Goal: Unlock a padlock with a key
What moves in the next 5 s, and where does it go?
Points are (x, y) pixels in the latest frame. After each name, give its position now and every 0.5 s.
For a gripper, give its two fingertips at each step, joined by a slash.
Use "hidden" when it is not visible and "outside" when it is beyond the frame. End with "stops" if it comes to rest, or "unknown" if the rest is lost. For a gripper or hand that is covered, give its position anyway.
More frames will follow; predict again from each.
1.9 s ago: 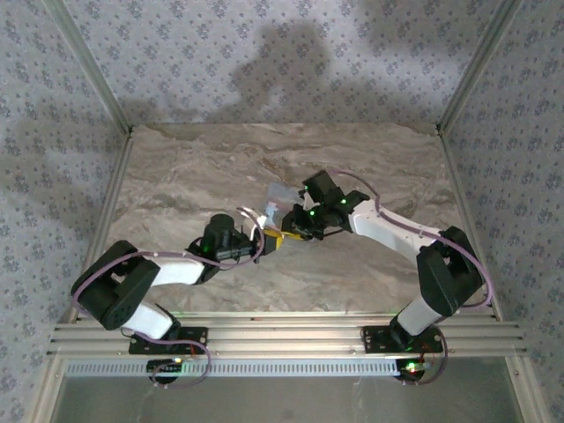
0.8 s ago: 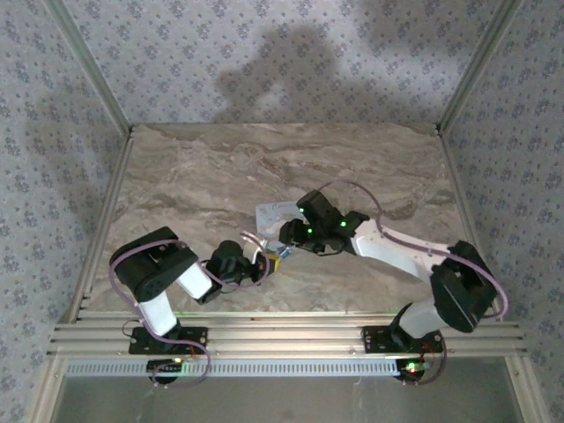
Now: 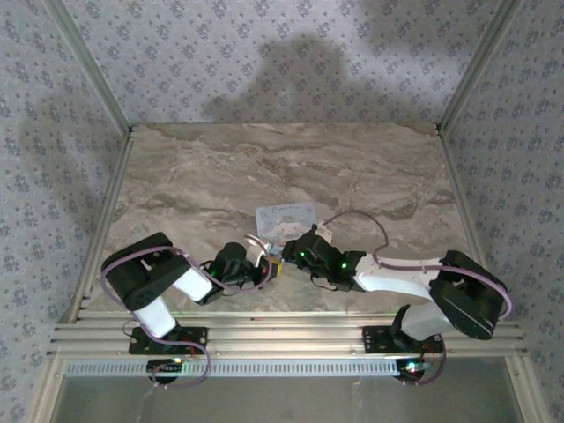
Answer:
light blue cartoon tin box: (287, 226) (287, 226) (285, 227) (285, 227) (282, 226) (279, 225) (275, 224) stops
small blue padlock: (277, 252) (274, 252) (272, 254) (271, 254) (270, 254) (269, 253) (266, 252) stops
small silver key: (278, 259) (275, 259) (272, 259) (271, 259) (269, 259) (268, 260) (264, 260) stops
robot's left gripper: (280, 265)/(280, 265) (279, 265)/(279, 265) (279, 265)/(279, 265) (276, 264)/(278, 266) (263, 250)/(271, 254) (260, 264)/(264, 265) (258, 264)/(260, 264) (255, 259)/(260, 258) (254, 259)/(259, 259) (256, 259)/(259, 259) (260, 257)/(260, 257)
robot's right gripper: (287, 250)/(302, 256) (283, 251)/(296, 258) (281, 254)/(288, 258) (281, 255)/(285, 257) (289, 252)/(293, 255) (282, 250)/(285, 252) (266, 249)/(270, 251) stops

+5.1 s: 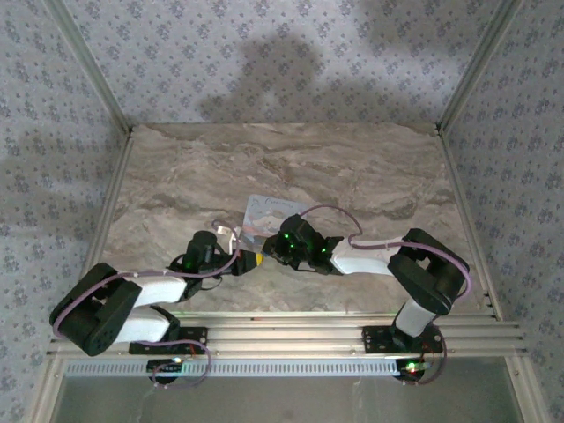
small silver key: (262, 256) (259, 256) (259, 255) (260, 255) (264, 255) (267, 255) (269, 255) (270, 254) (270, 255) (272, 256) (274, 257)
robot's left gripper: (260, 256)/(260, 256) (258, 253)/(259, 253) (250, 248)/(258, 249) (254, 251)/(258, 251) (259, 255)/(263, 255) (262, 253)/(267, 254) (266, 257)/(270, 257) (264, 250)/(269, 251) (265, 253)/(268, 253) (271, 255)/(271, 255) (273, 259)/(274, 259)
robot's right gripper: (264, 249)/(267, 251) (260, 247)/(263, 249) (261, 245)/(264, 248) (263, 245)/(266, 247) (264, 244)/(267, 247) (268, 246)/(271, 248) (269, 246)/(272, 248) (270, 246)/(273, 248) (270, 246)/(273, 248) (272, 247)/(275, 249) (275, 251)/(278, 253)

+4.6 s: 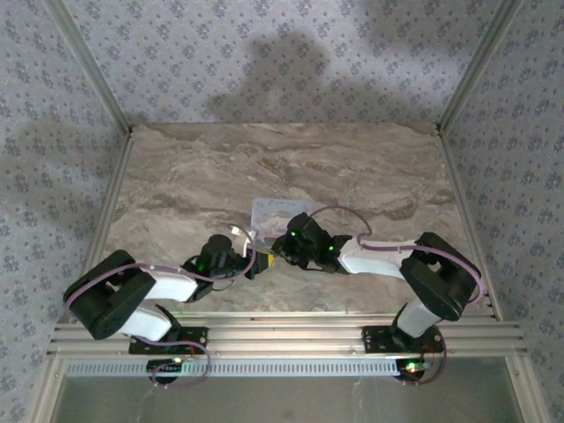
light blue cartoon tin box: (281, 222) (281, 223) (281, 223) (278, 225) (274, 225) (274, 225) (275, 225) (276, 224) (278, 224) (288, 223) (294, 224)
small silver key: (273, 256) (274, 257) (273, 259) (269, 262) hidden hidden hidden hidden (279, 261) (296, 259) (305, 261)
robot's left gripper: (272, 256)/(272, 256) (274, 259)/(274, 259) (270, 260)/(270, 260) (265, 261)/(265, 261) (259, 258)/(259, 258) (263, 259)/(263, 259) (264, 260)/(265, 260) (265, 261)/(265, 261) (266, 259)/(270, 264) (258, 257)/(265, 262) (255, 257)/(263, 262)
robot's right gripper: (273, 248)/(276, 251) (276, 251)/(279, 253) (272, 246)/(283, 255) (280, 241)/(292, 251) (273, 248)/(286, 257) (264, 250)/(277, 259) (265, 253)/(275, 260) (266, 254)/(269, 256) (273, 255)/(273, 255) (305, 249)/(305, 249) (308, 253)/(308, 253)

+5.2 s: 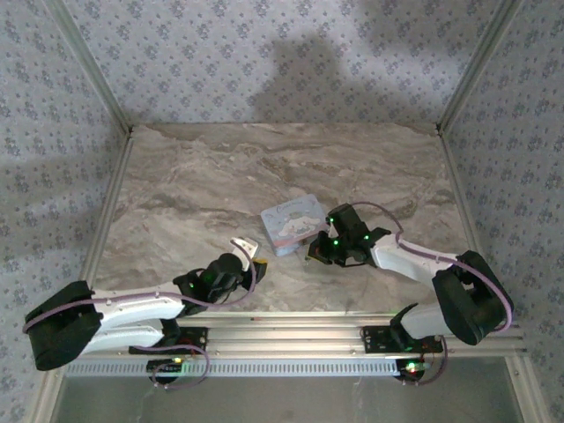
small silver key: (306, 263) (310, 257) (313, 255) (316, 252) (316, 248) (317, 245) hidden (227, 244) (227, 243) hidden (227, 242)
robot's left gripper: (256, 256)/(264, 260) (257, 253)/(265, 258) (247, 254)/(256, 259) (242, 255)/(251, 260) (239, 259)/(249, 265) (217, 251)/(247, 258) (193, 267)/(224, 263) (183, 273)/(214, 266) (182, 265)/(214, 260) (189, 218)/(223, 224) (163, 216)/(195, 219)
robot's right gripper: (309, 254)/(309, 254) (315, 249)/(315, 249) (319, 249)/(319, 249) (321, 247)/(321, 247) (323, 243)/(323, 243) (329, 235)/(329, 235) (257, 233)/(257, 233) (221, 233)/(232, 233) (226, 212)/(251, 207) (315, 188)/(349, 186) (377, 207)/(410, 210)

